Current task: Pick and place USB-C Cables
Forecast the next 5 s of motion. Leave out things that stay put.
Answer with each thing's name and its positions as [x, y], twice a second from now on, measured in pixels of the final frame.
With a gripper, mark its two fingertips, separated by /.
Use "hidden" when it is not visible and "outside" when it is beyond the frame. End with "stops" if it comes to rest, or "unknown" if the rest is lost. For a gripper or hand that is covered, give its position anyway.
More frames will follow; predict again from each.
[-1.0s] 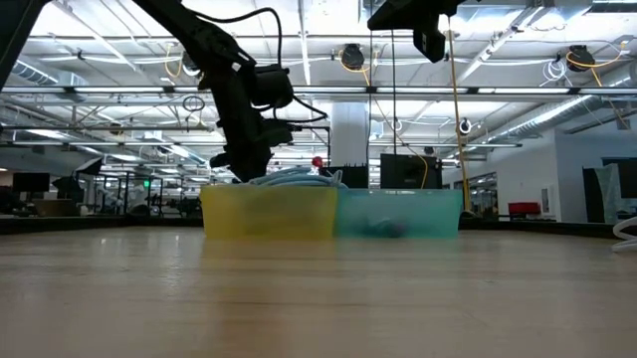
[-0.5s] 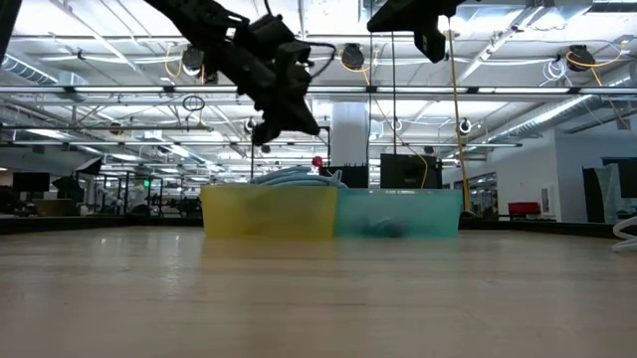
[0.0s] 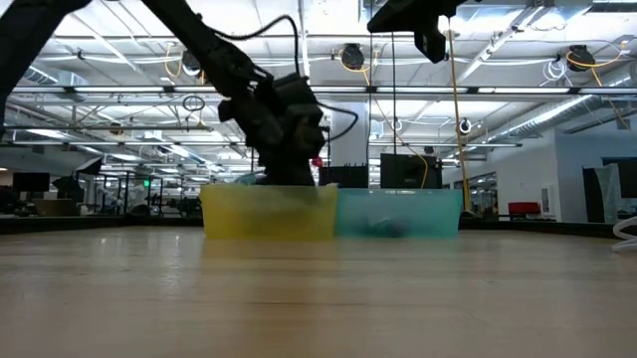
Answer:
robot's left gripper: [316, 199]/[316, 199] [319, 201]/[319, 201] [311, 83]/[311, 83] [224, 17]/[224, 17] [228, 124]/[228, 124] [236, 185]/[236, 185] [247, 186]/[247, 186] [266, 173]/[266, 173] [256, 109]/[256, 109] [208, 132]/[208, 132] [176, 189]/[176, 188]
robot's right gripper: [368, 28]/[368, 28] [370, 31]/[370, 31] [375, 23]/[375, 23] outside outside outside outside outside [506, 38]/[506, 38] [496, 148]/[496, 148] [492, 163]/[492, 163]

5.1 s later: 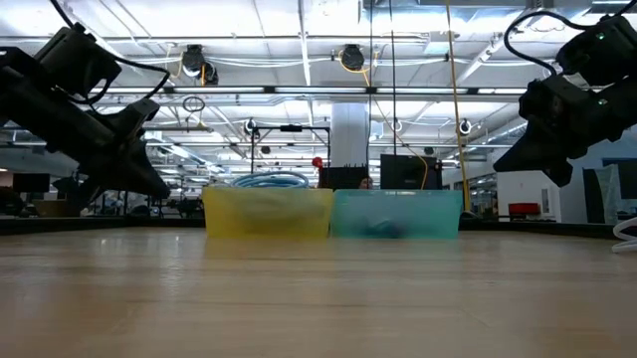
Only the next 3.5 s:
robot's right gripper: [493, 169]/[493, 169] [500, 193]/[500, 193] [473, 142]/[473, 142] [468, 120]/[468, 121] stops

